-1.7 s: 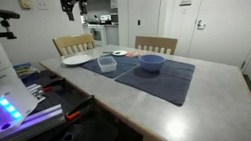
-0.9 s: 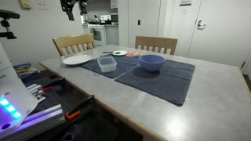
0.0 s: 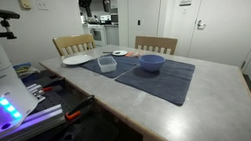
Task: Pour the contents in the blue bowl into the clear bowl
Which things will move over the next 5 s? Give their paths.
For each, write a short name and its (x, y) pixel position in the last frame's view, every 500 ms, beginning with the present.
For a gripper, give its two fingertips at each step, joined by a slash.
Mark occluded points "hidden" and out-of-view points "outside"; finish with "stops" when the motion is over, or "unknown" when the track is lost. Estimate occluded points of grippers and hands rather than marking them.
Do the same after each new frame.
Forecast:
gripper: (107, 11)/(91, 16) (131, 13)/(113, 17) (144, 22)/(129, 23) (144, 24)/(129, 25) (147, 26)/(134, 27) (156, 37)/(142, 37) (166, 46)/(151, 44) (172, 55)/(157, 50) (171, 60)/(157, 55) (169, 67)/(156, 61) (164, 72)/(155, 67)

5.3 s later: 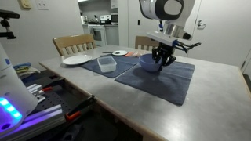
blue bowl: (151, 63) (145, 61) (145, 58) (140, 54) (135, 49) (129, 47) (122, 45) (116, 46) (111, 49) (107, 50) (106, 49)
gripper: (160, 71)/(155, 68) (155, 68)/(154, 67) (155, 64)/(154, 63) (150, 55)/(149, 55) (142, 49)/(142, 49) (134, 44)/(134, 45) (128, 43)/(127, 43) (119, 41)/(119, 41) (114, 45)/(114, 45) (111, 48)/(111, 48) (109, 44)/(109, 45)

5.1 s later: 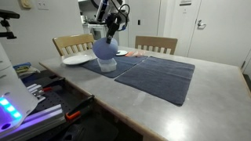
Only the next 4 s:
blue bowl: (105, 49) (103, 51) (104, 50) (105, 49) (105, 49) (105, 48) (107, 45) (109, 43) (105, 42)
gripper: (109, 44)/(108, 44) (107, 44)/(107, 45) (108, 43)/(108, 44) (110, 40)/(109, 41) (110, 40)/(110, 41) (109, 38)/(109, 39) (112, 34)/(112, 35) (115, 32)/(114, 33) (109, 29)/(109, 30)

